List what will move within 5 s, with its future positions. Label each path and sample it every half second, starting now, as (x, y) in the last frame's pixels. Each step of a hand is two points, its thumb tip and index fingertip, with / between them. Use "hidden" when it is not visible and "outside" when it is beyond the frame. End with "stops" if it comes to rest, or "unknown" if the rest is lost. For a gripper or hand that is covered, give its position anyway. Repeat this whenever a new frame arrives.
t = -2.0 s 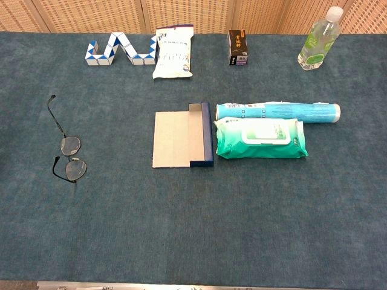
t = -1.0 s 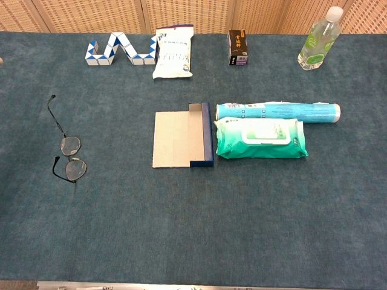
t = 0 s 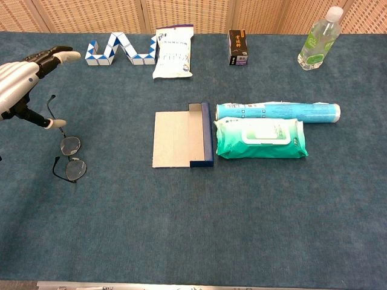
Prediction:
black thin-framed eyeglasses: (68, 151) (68, 151) (68, 151) (67, 149) (64, 140) (60, 132) (58, 129) stops
left robot hand: (65, 123)/(80, 56) (72, 115)/(81, 49) (69, 109)/(72, 44) (56, 107)/(55, 42) (35, 108)/(32, 43) (20, 115)/(16, 49) (18, 115)/(9, 44) outside outside outside (21, 102)/(26, 54)

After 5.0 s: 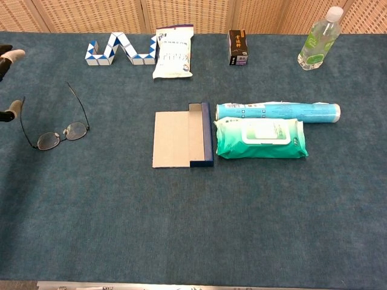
black thin-framed eyeglasses: (59, 128) (63, 129) (63, 130) (61, 132) (57, 133) (57, 133) (57, 133) (57, 133) (57, 134) (56, 135) (56, 137)
left robot hand: (19, 101)/(24, 53) (47, 106)/(55, 60) (58, 111)/(68, 68) (65, 116)/(76, 76) (58, 110)/(66, 67) (33, 78)/(33, 24) (48, 66)/(52, 6) (77, 72)/(89, 15) (70, 82)/(83, 30) (51, 96)/(64, 47) (49, 110)/(62, 64)

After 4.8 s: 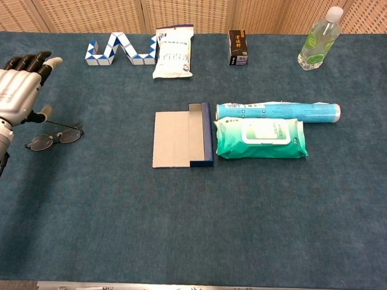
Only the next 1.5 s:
left robot hand: (49, 107)/(62, 60) (50, 117)/(62, 72) (50, 124)/(62, 81) (49, 121)/(59, 76)

